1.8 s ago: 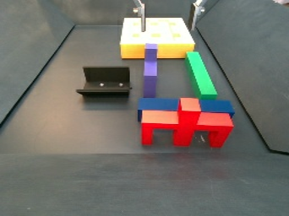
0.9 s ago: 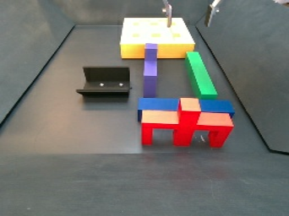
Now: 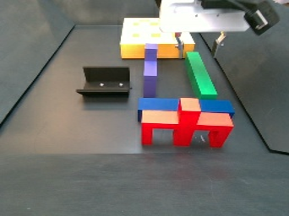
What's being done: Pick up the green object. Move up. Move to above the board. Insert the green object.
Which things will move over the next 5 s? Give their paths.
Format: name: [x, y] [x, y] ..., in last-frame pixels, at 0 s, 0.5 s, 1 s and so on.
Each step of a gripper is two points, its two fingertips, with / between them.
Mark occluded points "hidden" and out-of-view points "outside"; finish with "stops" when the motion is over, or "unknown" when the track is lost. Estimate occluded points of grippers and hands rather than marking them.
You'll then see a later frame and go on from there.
green bar block: [200, 79] [200, 79] [200, 79] [202, 79] [201, 79] [199, 79] [205, 69] [219, 27] hidden hidden hidden
gripper: [180, 56]/[211, 55] [184, 68]/[213, 67] [183, 75]/[212, 74] [191, 76]/[205, 75] [190, 76]/[203, 76] [189, 77]/[202, 76] [191, 67]/[205, 66] [201, 32]/[217, 31] outside outside outside

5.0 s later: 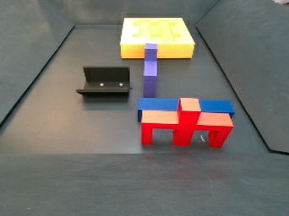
green bar block: hidden hidden hidden hidden hidden [141, 23] [151, 25] [159, 20] [166, 19] [170, 25] [167, 27]
gripper: outside outside outside outside [139, 12]/[150, 11] [135, 22]/[145, 21] [145, 22]/[155, 22] [149, 24]/[160, 24] [164, 19]/[174, 19] [163, 25]/[173, 24] [159, 26]/[169, 26]

